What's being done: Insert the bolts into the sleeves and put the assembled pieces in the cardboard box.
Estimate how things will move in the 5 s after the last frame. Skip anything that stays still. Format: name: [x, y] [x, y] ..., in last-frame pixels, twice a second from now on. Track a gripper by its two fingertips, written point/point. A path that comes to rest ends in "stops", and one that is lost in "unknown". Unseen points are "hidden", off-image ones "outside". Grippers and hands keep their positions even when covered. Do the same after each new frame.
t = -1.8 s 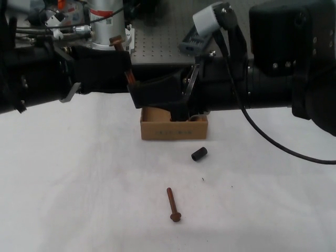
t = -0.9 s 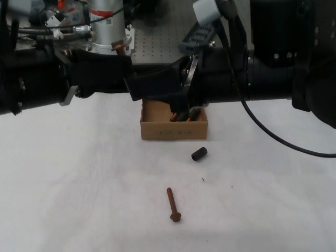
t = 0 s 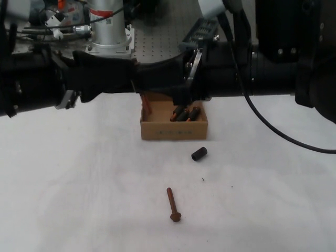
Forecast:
rusty bolt: [141, 87] [150, 94] [159, 102] [167, 109] [160, 115] [153, 118] [156, 118] [165, 118] [169, 118] stops
black sleeve: [138, 77] [148, 86] [157, 95] [166, 104] [159, 111] [153, 115] [155, 115] [165, 115] [169, 115] stops
right gripper: [136, 83]/[139, 78] [146, 91]/[149, 87] [155, 99]/[159, 96] [165, 108]/[170, 106] [167, 107]/[178, 105] [187, 115]/[203, 112] [232, 154]/[248, 149] [252, 188]/[270, 185] [218, 157]/[236, 162] [204, 149]/[225, 156] [190, 141]/[213, 151]

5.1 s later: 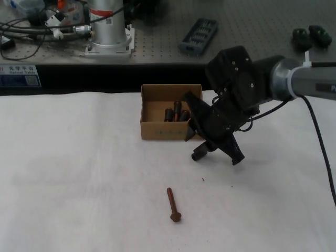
black sleeve: [200, 154] [200, 154] [200, 154] [204, 153] [229, 151] [253, 148] [289, 162] [309, 173] [317, 177] stops
left gripper: outside outside outside outside outside [84, 162]/[87, 130] [108, 171]/[125, 161] [144, 188]/[161, 179] [159, 198]/[177, 190] [163, 207]/[181, 201] [163, 210]/[178, 204]
right gripper: [187, 140]/[211, 150] [189, 144]/[207, 153] [191, 148]/[203, 156] [198, 151]/[205, 159] [224, 155]/[230, 156] [250, 158]/[255, 154] [286, 174]/[289, 168] [306, 185]/[308, 179] [313, 191]/[315, 184] stops

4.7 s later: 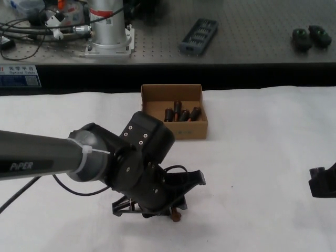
rusty bolt: [173, 205] hidden hidden hidden hidden [158, 212] [158, 212] [158, 212] [158, 212] [158, 212] [161, 213]
black sleeve: [317, 177] [318, 180] [319, 182] [319, 182] [312, 176] [312, 182] [321, 198] stops
left gripper: [166, 211]/[184, 206] [161, 209]/[174, 203] [157, 207]/[165, 201] [155, 206]/[157, 201] [163, 205]/[150, 210] [166, 185]/[145, 201] [151, 169]/[173, 168] [148, 198]/[173, 190] [149, 207]/[169, 201] [151, 210]/[165, 207] [157, 212]/[166, 209]
right gripper: [313, 191]/[315, 184] [315, 194]/[317, 187] [316, 197]/[318, 190] [316, 197]/[318, 190] [309, 192]/[312, 184] [309, 197]/[312, 190] [317, 212]/[319, 205] stops

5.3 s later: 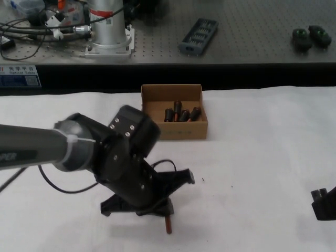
rusty bolt: [166, 214] [143, 116] [129, 96] [115, 75] [109, 68] [116, 80] [120, 89] [122, 96] [123, 99] [122, 100] [121, 101]
black sleeve: [321, 200] [277, 162] [218, 149] [159, 136] [123, 128] [121, 129] [122, 131] [124, 132] [128, 133] stops
left gripper: [162, 213]/[171, 211] [142, 115]/[147, 111] [130, 92]/[132, 88] [118, 69]/[117, 65] [113, 60]/[110, 56] [120, 72]/[117, 68] [125, 81]/[122, 77] [127, 87]/[124, 83] [127, 90]/[124, 86] [125, 93]/[123, 89] [123, 95]/[121, 91]
right gripper: [317, 213]/[320, 206] [274, 175]/[276, 168] [215, 162]/[217, 155] [156, 148]/[158, 142] [120, 141]/[122, 135] [119, 142]/[121, 136] [119, 144]/[122, 138] [121, 146]/[124, 140] [125, 146]/[128, 141] stops

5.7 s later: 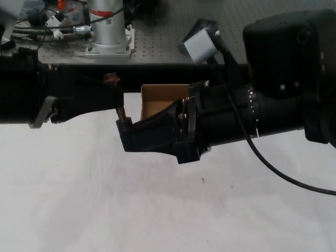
rusty bolt: [118, 102] [120, 107] [126, 110] [135, 102] [145, 92] [155, 82] [163, 92] [170, 107] [172, 115] stops
black sleeve: [126, 129] [126, 125] [128, 123] [136, 109] [146, 91] [155, 74] [162, 84] [169, 101] [171, 113] stops
left gripper: [121, 99]/[118, 95] [122, 104]/[120, 100] [131, 107]/[129, 98] [106, 108]/[104, 99] [72, 109]/[70, 101] [38, 109]/[36, 104] [28, 131]/[26, 126] [24, 159]/[23, 153] [24, 160]/[23, 155] [34, 206]/[34, 200] outside
right gripper: [125, 144]/[128, 138] [125, 140]/[127, 134] [127, 137]/[130, 131] [135, 121]/[138, 116] [144, 102]/[147, 97] [154, 82]/[157, 78] [160, 90]/[164, 86] [166, 104]/[172, 102] [171, 106]/[185, 104] [216, 97]/[230, 92] [290, 135]/[296, 128]

